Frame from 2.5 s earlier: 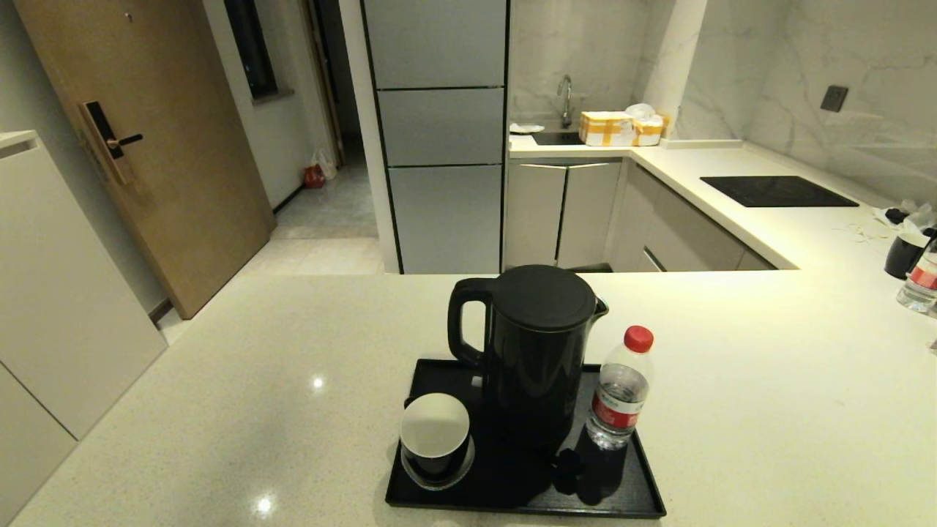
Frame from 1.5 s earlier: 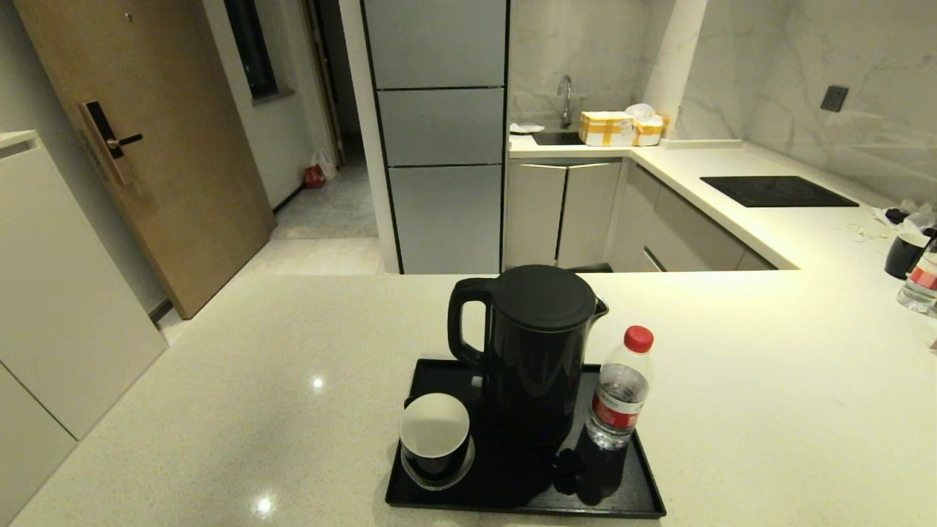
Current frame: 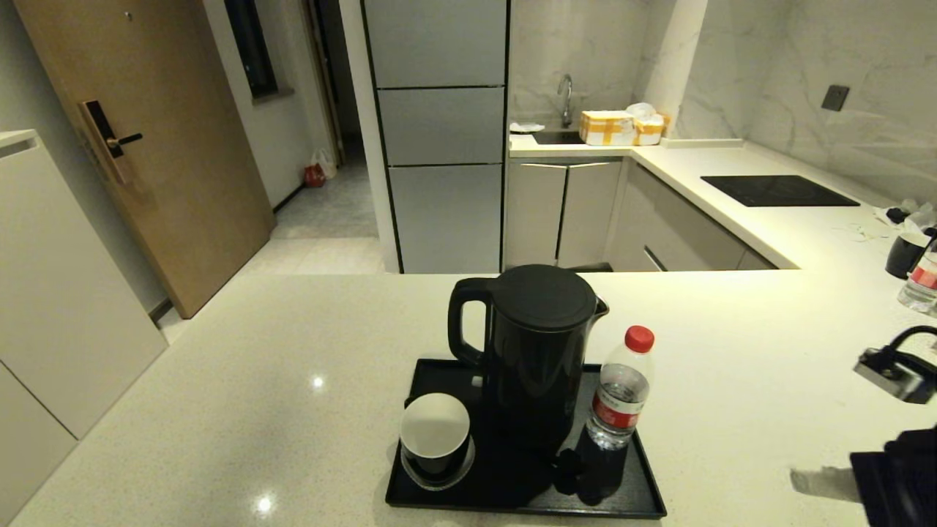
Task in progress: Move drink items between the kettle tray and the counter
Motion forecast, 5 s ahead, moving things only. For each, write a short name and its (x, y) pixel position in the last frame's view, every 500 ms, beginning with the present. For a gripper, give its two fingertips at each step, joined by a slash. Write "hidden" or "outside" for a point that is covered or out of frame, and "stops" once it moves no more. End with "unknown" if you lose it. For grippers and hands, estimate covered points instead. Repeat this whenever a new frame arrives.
clear water bottle with red cap: (621, 389) (621, 389) (621, 389) (621, 389) (621, 389) (619, 388) (615, 382) (620, 373) (639, 360) (731, 317) (753, 331)
robot's right gripper: (786, 465)/(788, 465) (659, 431)/(682, 426) (631, 410)/(674, 399) (605, 419)/(655, 401) (592, 395)/(646, 379) (584, 382)/(640, 368) (587, 384)/(634, 373) (603, 377)/(630, 373) (617, 366)/(645, 362) (704, 320)/(737, 324) (733, 324)/(766, 331)

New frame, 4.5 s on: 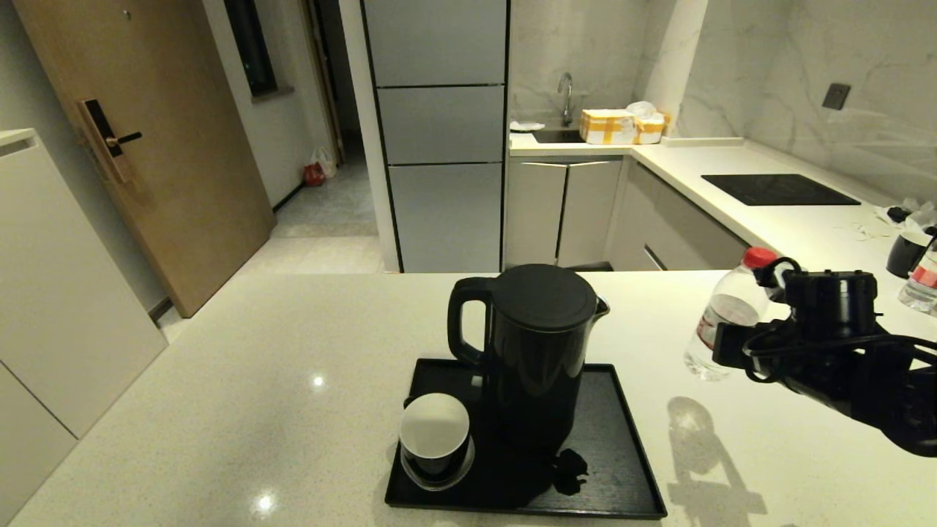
clear water bottle with red cap: (729, 316) (751, 330) (758, 341) stops
robot's right gripper: (697, 321)/(730, 325) (733, 322)/(766, 329) (725, 353)/(756, 359) (716, 358)/(762, 368) (708, 365)/(768, 375) (752, 350)/(797, 357) outside outside outside outside outside

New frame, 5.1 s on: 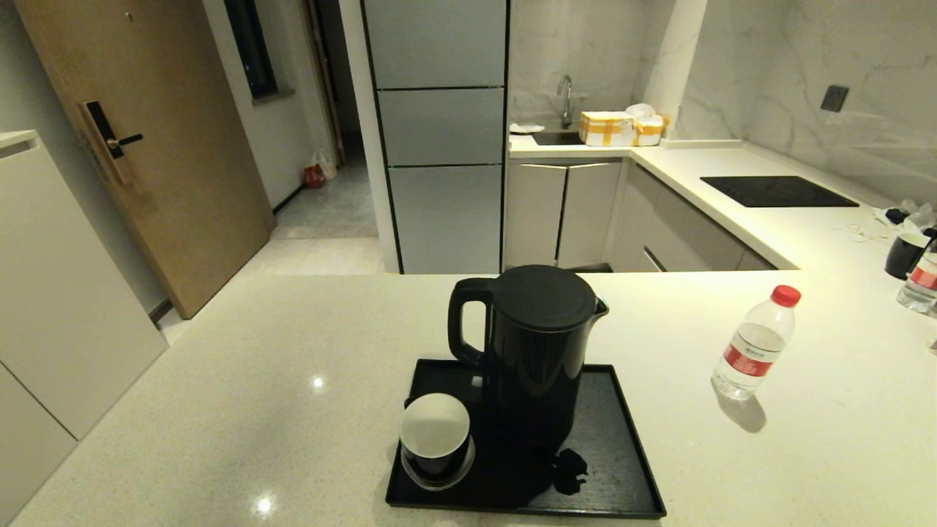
robot's left gripper: outside outside/(0, 461) (257, 318)/(260, 319) (368, 299)/(370, 300) (421, 315)/(423, 316) (425, 295)/(458, 310) (433, 299)/(479, 321) (434, 282)/(486, 304) (431, 289)/(484, 312) (433, 278)/(486, 300) (433, 275)/(487, 296)

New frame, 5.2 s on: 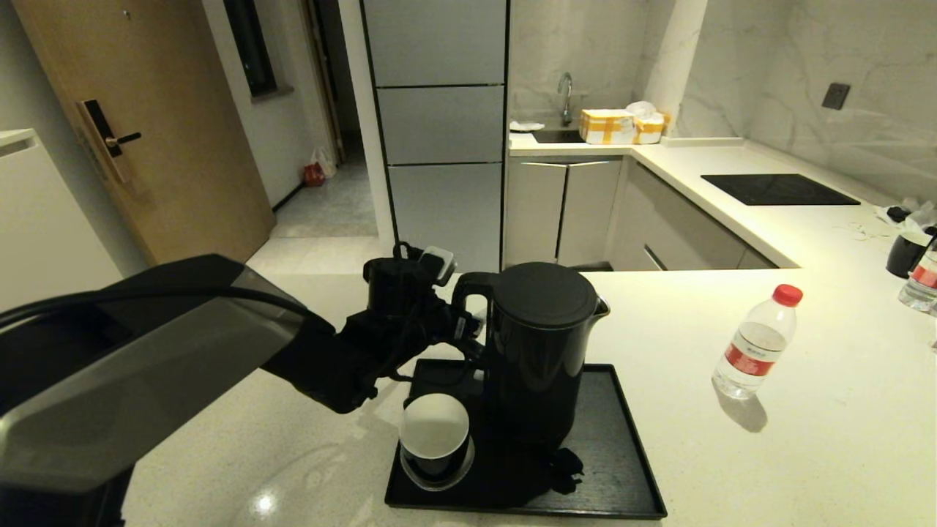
black electric kettle: (531, 351) (529, 351) (526, 351) (528, 351) (544, 351) (552, 334) (496, 281) (410, 214) (331, 178) (270, 233) (210, 287)
robot's left gripper: (432, 274)/(486, 294) (434, 277)/(488, 299) (447, 282)/(475, 293) (463, 282)/(476, 287) (477, 274)/(491, 278) (484, 263)/(498, 267) (461, 214)/(476, 215) (363, 148)/(379, 146) (236, 119)/(255, 117) (90, 153)/(115, 150) (102, 233)/(127, 230)

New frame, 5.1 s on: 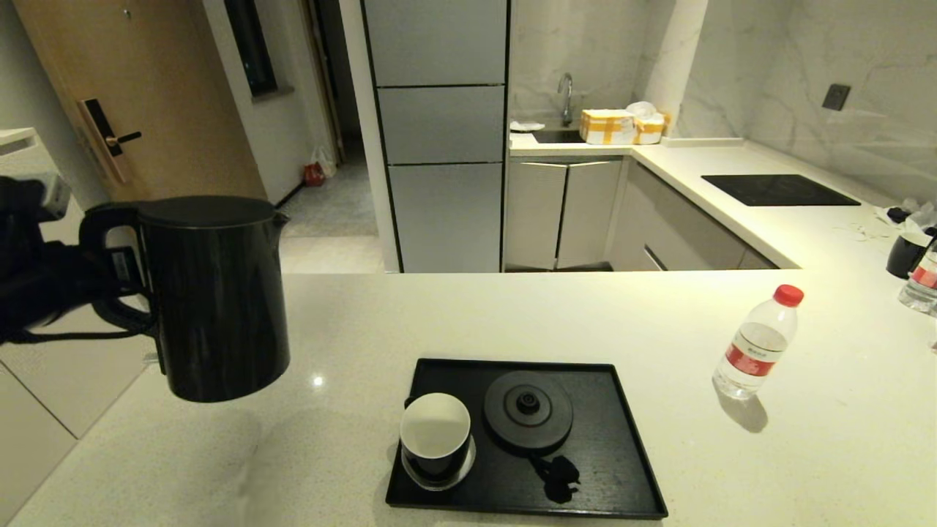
black electric kettle: (202, 294) (244, 313) (286, 332) (297, 332) (302, 331) (307, 330) (313, 329) (318, 328) (325, 328) stops
robot's left gripper: (108, 242)/(132, 239) (150, 258)/(171, 256) (205, 288)/(223, 286) (226, 310)/(241, 308) (228, 321)/(256, 320) (215, 318)/(268, 316) (207, 318)/(270, 315) (208, 315)/(276, 312) (217, 318)/(286, 318) (218, 328)/(289, 328) (217, 331)/(289, 332)

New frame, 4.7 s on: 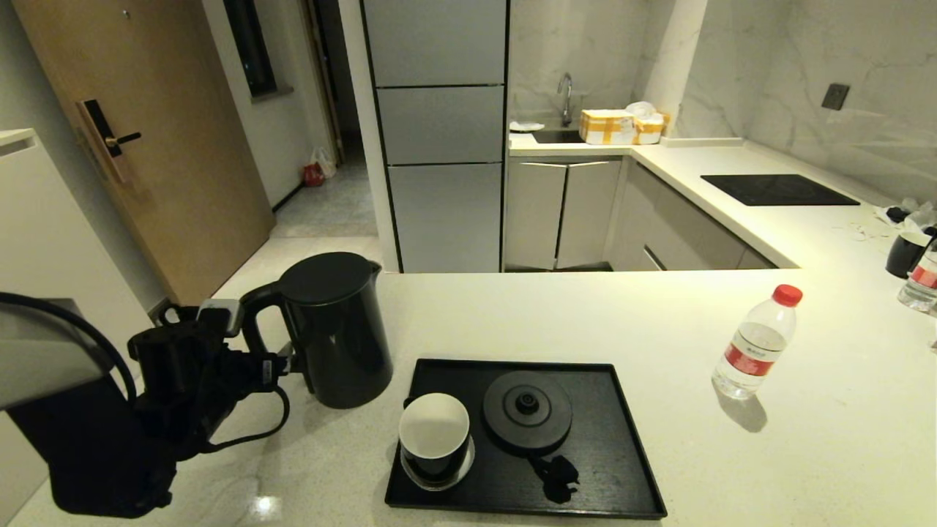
robot's left gripper: (217, 329)/(288, 329) (219, 334)/(291, 335) (207, 337)/(284, 338) (181, 339)/(232, 338) (114, 331)/(119, 331) outside outside outside stops

